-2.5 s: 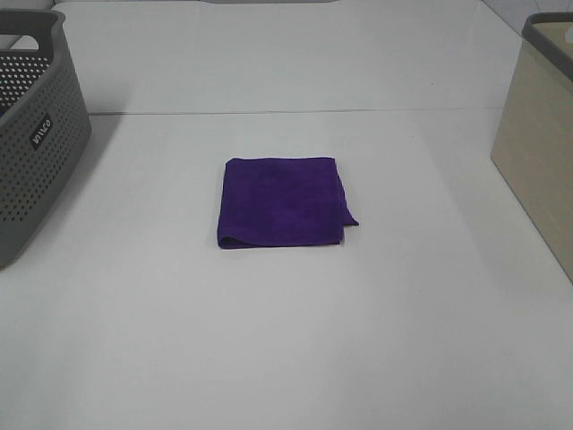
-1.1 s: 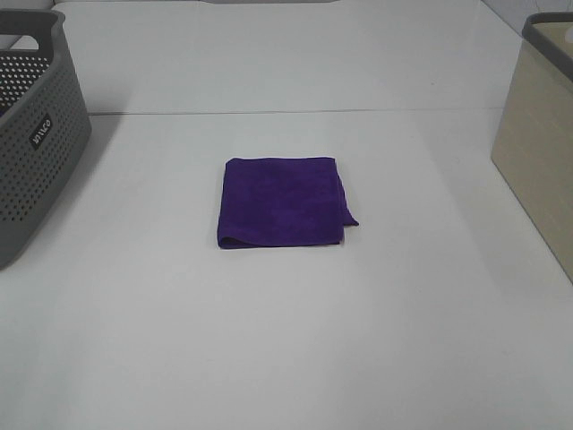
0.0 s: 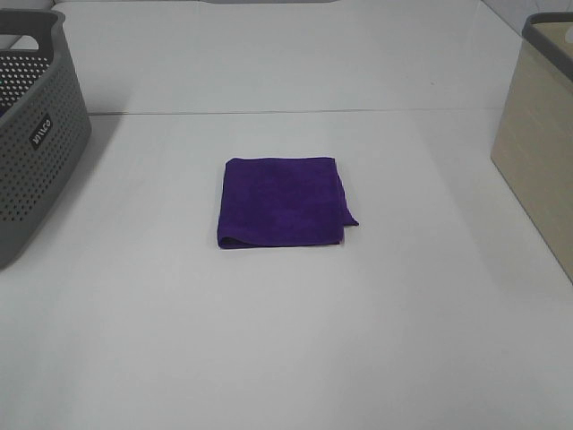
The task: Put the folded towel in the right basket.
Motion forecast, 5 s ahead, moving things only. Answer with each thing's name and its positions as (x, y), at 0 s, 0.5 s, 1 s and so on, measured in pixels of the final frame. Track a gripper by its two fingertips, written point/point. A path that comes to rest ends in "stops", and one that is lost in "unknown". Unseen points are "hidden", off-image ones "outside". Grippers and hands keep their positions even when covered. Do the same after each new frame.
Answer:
purple folded towel: (282, 202) (282, 202) (282, 202) (282, 202) (282, 202) (282, 202) (282, 202) (282, 202) (268, 204) (232, 207) (248, 203)
black robot gripper: outside outside outside outside (507, 170)/(558, 209) (383, 114)/(450, 149) (340, 164)/(397, 191) (328, 174)/(380, 200) (303, 182)/(344, 201) (269, 203)/(286, 206) (260, 171)/(268, 169)

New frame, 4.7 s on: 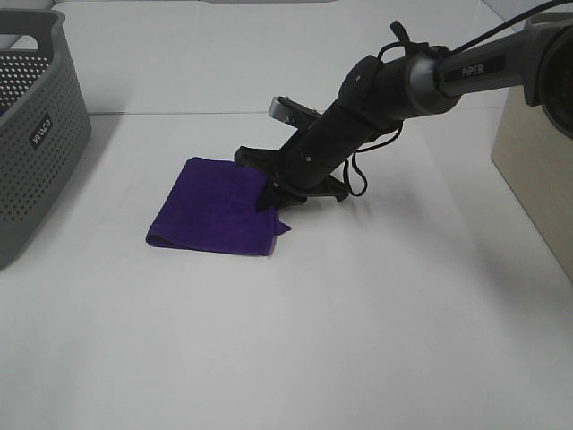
purple folded towel: (220, 208) (262, 200) (401, 94) (557, 20) hidden hidden hidden hidden hidden hidden hidden
black robot gripper: (258, 211)/(267, 207) (260, 152)/(269, 150) outside outside outside outside outside outside outside outside outside

